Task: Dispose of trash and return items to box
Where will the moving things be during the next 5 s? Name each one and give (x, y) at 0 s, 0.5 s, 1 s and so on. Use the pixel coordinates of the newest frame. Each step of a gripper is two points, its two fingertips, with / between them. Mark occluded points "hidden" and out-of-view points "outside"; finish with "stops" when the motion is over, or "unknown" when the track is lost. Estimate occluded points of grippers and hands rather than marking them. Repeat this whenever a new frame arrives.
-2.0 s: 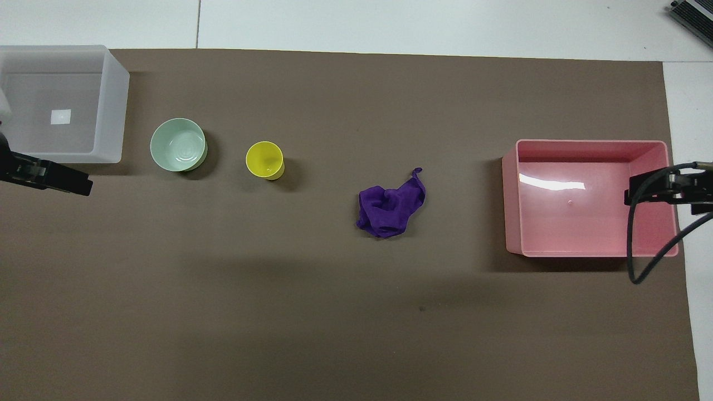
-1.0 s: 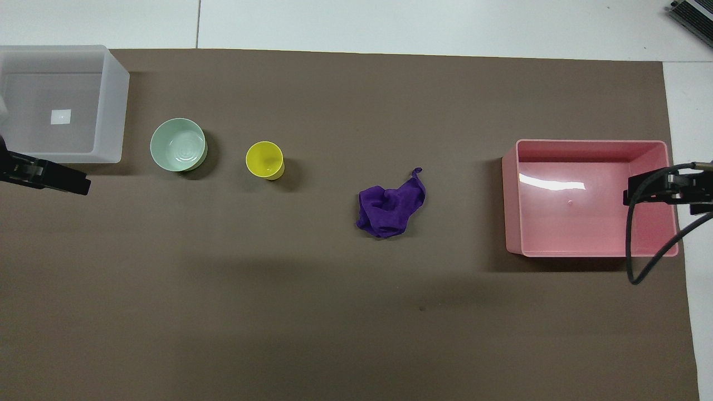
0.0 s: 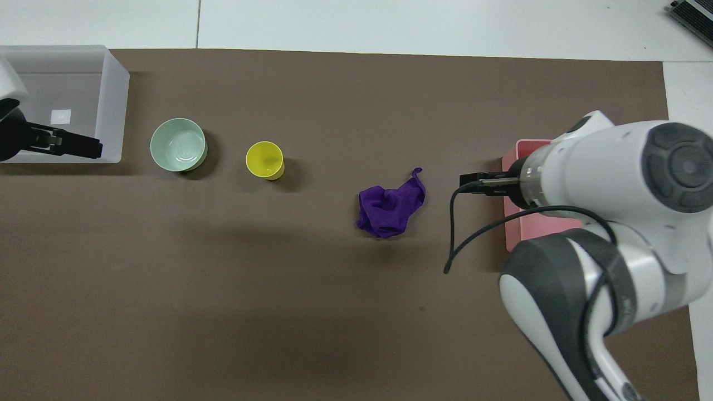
pale green bowl: (178, 145) (178, 145) (178, 145) (178, 145) (175, 140) (150, 123) (89, 98) (49, 84) (51, 93) (60, 109) (58, 110)
purple cloth: (391, 207) (391, 207) (391, 207) (394, 203) (424, 188) (507, 161) (577, 160) (579, 179) (568, 190) stops
robot's left gripper: (94, 149)/(35, 139) (130, 132)/(81, 125) (157, 133)/(116, 133) (169, 138)/(135, 140) (161, 143)/(159, 143) (129, 123)/(127, 123) (55, 101)/(53, 101) (18, 91)/(17, 92) (26, 99)/(24, 100) (37, 104)/(12, 110) (87, 88)/(39, 91)
robot's right gripper: (521, 187)/(471, 186) (433, 194)/(391, 197) (410, 208)/(372, 213) (393, 209)/(384, 210) (423, 188)/(417, 188) (524, 159)/(517, 157) (599, 165)/(592, 164) (583, 183)/(576, 182) (583, 188)/(567, 186) (597, 180)/(554, 174) (601, 175)/(553, 165)

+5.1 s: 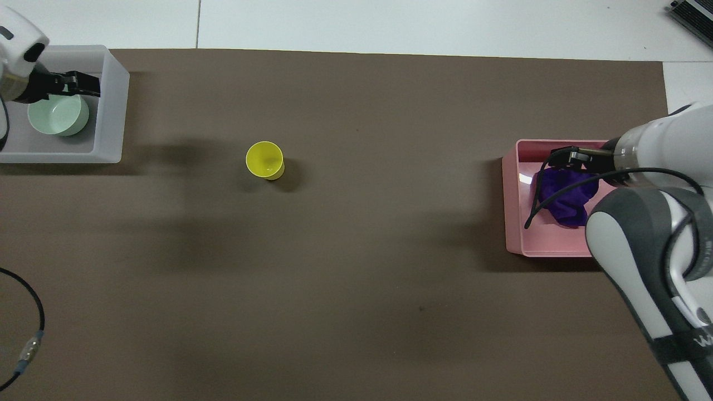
yellow cup: (265, 160) (265, 160) (265, 160) (261, 156) (251, 147) (129, 94) (53, 79) (33, 82) (45, 93) (52, 98) (52, 98)
robot's left gripper: (104, 93)/(56, 95) (205, 135)/(162, 129) (258, 142)/(218, 139) (263, 160)/(244, 159) (222, 138)/(220, 138) (111, 96)/(110, 96) (27, 82)/(25, 82) (16, 86)/(14, 86) (31, 97)/(29, 98) (50, 91)/(19, 99) (102, 84)/(54, 85)
robot's right gripper: (610, 175)/(560, 164) (664, 190)/(605, 177) (686, 205)/(623, 193) (687, 212)/(623, 200) stops

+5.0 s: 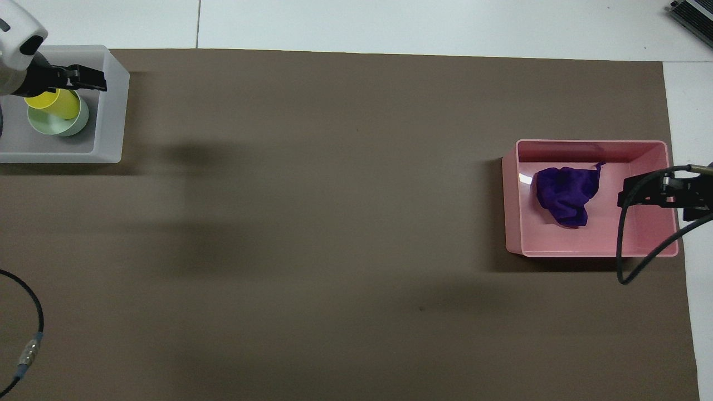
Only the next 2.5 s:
robot's left gripper: (103, 84)/(55, 85) (136, 115)/(84, 110) (111, 149)/(54, 142) (95, 174)/(35, 166) (101, 176)/(43, 168) (99, 179)/(40, 171)

